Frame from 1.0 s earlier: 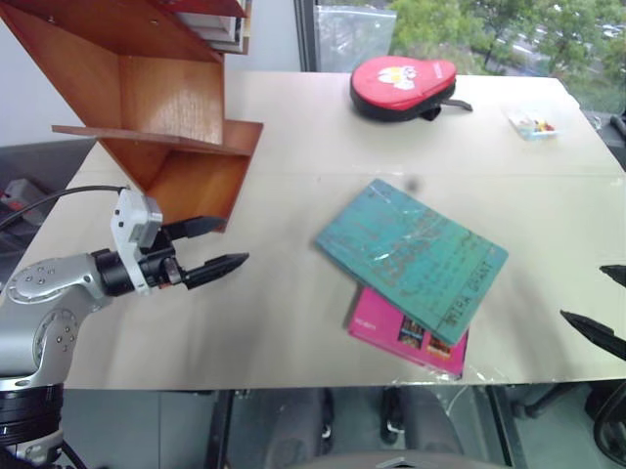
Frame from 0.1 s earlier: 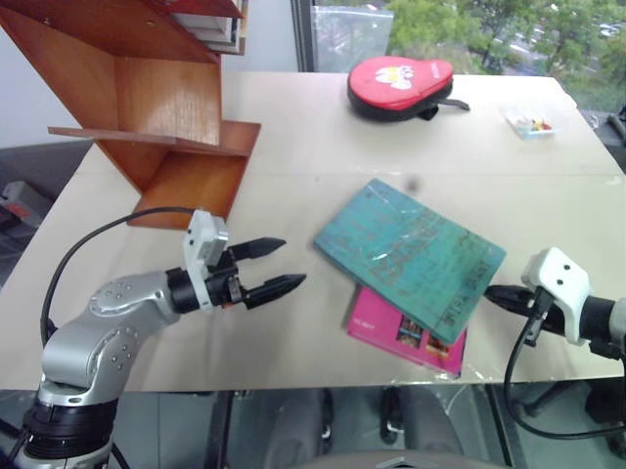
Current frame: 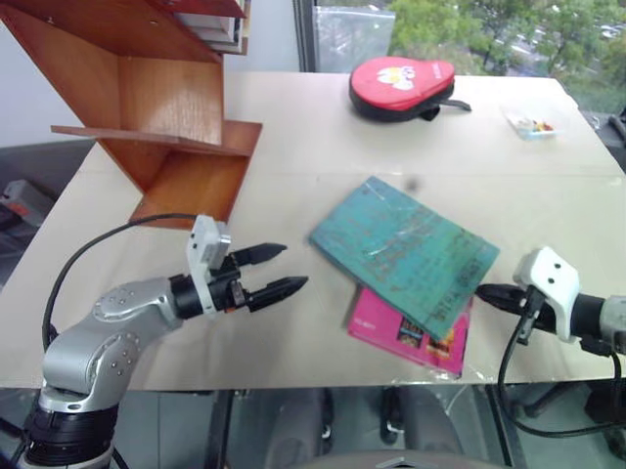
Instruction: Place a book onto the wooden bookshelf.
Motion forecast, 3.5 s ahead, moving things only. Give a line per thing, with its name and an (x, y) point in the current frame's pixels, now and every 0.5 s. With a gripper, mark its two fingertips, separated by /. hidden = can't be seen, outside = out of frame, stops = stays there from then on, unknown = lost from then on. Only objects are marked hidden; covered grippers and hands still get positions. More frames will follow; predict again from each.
teal book: (404, 251) (391, 245) (393, 246) (395, 246) (363, 199) (290, 139) (181, 115) (155, 131)
left gripper: (288, 247)/(308, 279) (309, 286)/(324, 288) (338, 266)/(350, 254) (373, 251)/(383, 240) (343, 223)/(349, 213) (273, 163)/(276, 167) (168, 109)/(165, 134) (131, 98)/(143, 154)
right gripper: (477, 287)/(475, 292) (460, 296)/(454, 308) (479, 246)/(452, 303) (453, 241)/(428, 300) (450, 230)/(424, 286) (436, 210)/(415, 266) (418, 191)/(402, 246) (415, 178)/(398, 234)

